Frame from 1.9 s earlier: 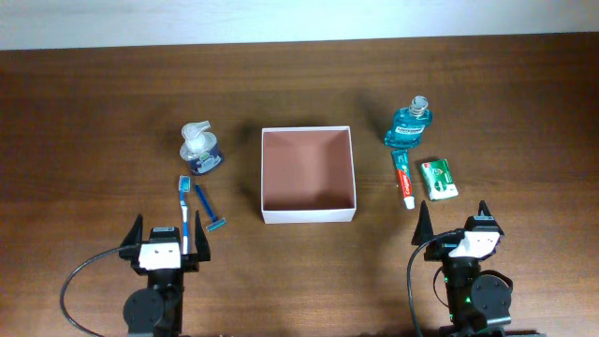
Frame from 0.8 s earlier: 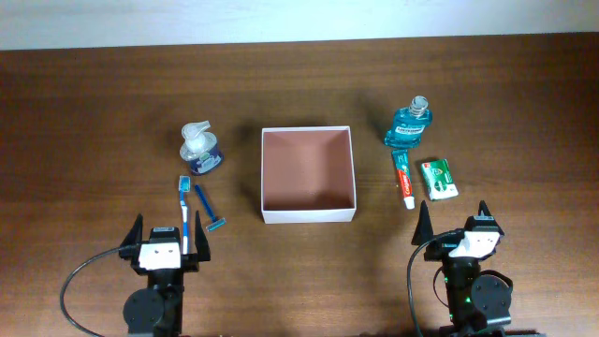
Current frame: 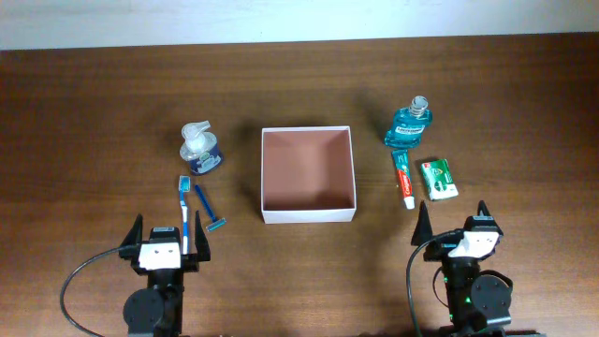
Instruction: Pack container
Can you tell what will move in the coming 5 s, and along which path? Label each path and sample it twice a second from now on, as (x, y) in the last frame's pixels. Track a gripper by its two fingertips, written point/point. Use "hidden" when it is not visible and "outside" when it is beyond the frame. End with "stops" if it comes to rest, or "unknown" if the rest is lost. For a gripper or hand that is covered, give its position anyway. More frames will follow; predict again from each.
teal mouthwash bottle: (409, 124) (409, 124) (409, 124) (409, 124) (409, 124) (409, 124) (409, 124) (408, 122) (400, 112) (384, 108) (341, 129)
robot's right gripper: (425, 203)/(474, 204) (402, 209)/(448, 197) (437, 155)/(493, 153) (423, 100)/(478, 101) (407, 113)/(445, 111) (404, 107)/(433, 106) (404, 105)/(427, 104) (402, 106)/(422, 106) (409, 101)/(418, 101) (374, 78)/(384, 77) (325, 110)/(334, 108)

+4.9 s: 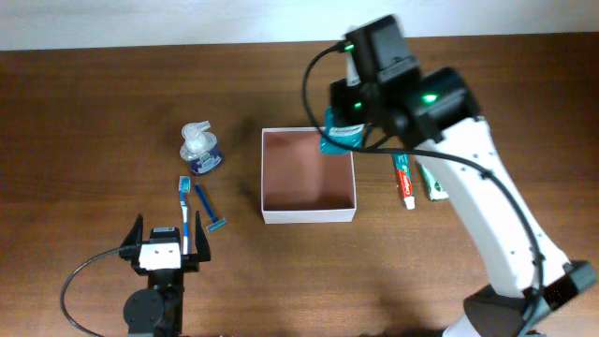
teal mouthwash bottle: (343, 125) (333, 145) (328, 137) (329, 135) (336, 134) (329, 141) stops
robot's right gripper: (335, 103)/(345, 101) (320, 120)/(329, 118) (313, 112)/(321, 111) (317, 110)/(325, 108) (322, 108)/(334, 106) (316, 107)/(340, 103) (357, 84)/(391, 83) (397, 126)/(412, 125) (380, 165)/(380, 165) (372, 167)/(372, 167) (379, 145)/(379, 145)

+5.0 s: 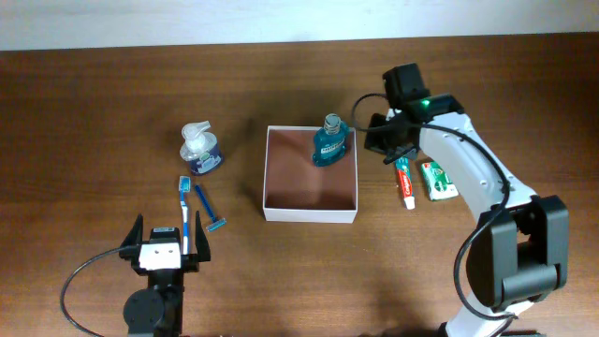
robot's right gripper: (379, 145)/(379, 145) (377, 138)/(377, 138) (372, 135)/(372, 135) (361, 129)/(361, 129) (354, 126)/(354, 126) (364, 123)/(371, 127) (347, 103)/(378, 99) (319, 132)/(346, 111) (319, 124)/(336, 111) (318, 127)/(334, 115) (321, 125)/(330, 118)

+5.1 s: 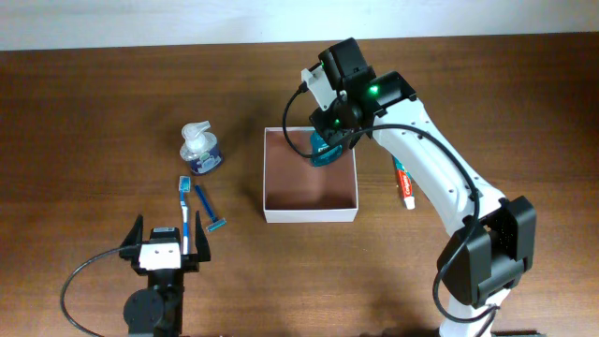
green and white soap packet: hidden hidden hidden hidden (439, 179) (439, 179) (439, 179) (439, 179) (443, 170) (423, 159) (356, 167)
robot's right gripper: (322, 125)/(329, 119) (326, 122)/(335, 118) (333, 120)/(342, 117) (327, 120)/(357, 111) (439, 109)/(480, 111) (443, 159)/(479, 163) (424, 178)/(462, 179) (423, 179)/(450, 179) (427, 181)/(442, 181) (403, 146)/(419, 146) (325, 171)/(341, 169)

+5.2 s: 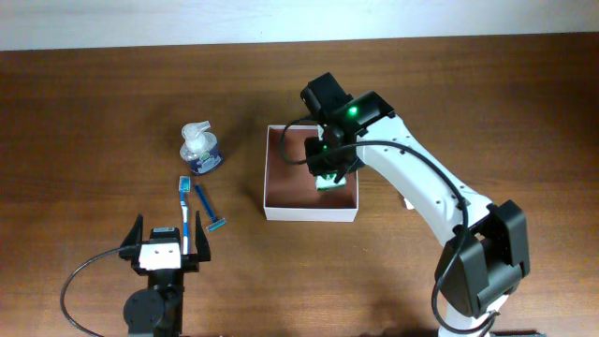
green and white soap packet: (328, 169) (332, 173) (328, 178) (291, 194) stops
red and teal toothpaste tube: (404, 179) (404, 179) (404, 179) (404, 179) (404, 179) (404, 181) (404, 183) (404, 169) (389, 159) (353, 168) (333, 180)
robot's right gripper: (316, 168)/(332, 166) (320, 169)/(336, 168) (322, 171)/(349, 169) (368, 154)/(398, 155) (406, 160)/(435, 164) (390, 191)/(415, 193) (393, 185)/(412, 183) (410, 173)/(414, 173) (384, 167)/(388, 167) (335, 174)/(339, 174) (330, 177)/(340, 177)

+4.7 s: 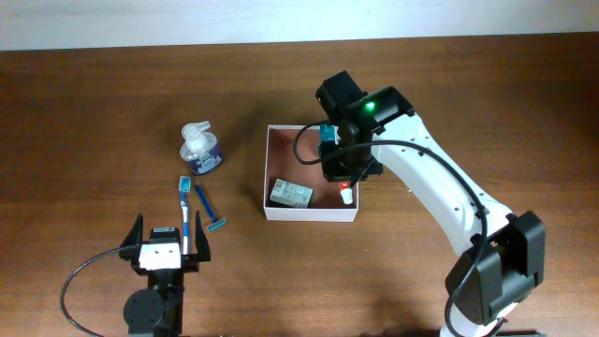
red and teal toothpaste tube: (339, 171) (329, 185) stops
robot's left gripper: (142, 216)/(195, 213) (142, 216)/(195, 213) (142, 216)/(195, 213) (142, 216)/(195, 213) (115, 202)/(179, 198) (103, 72)/(175, 91) (178, 65)/(229, 103) (171, 128)/(218, 128) (178, 134)/(213, 131) (172, 129)/(210, 143) (181, 125)/(206, 140)
robot's right gripper: (338, 178)/(342, 178) (323, 177)/(346, 176) (387, 141)/(429, 145) (457, 132)/(505, 149) stops

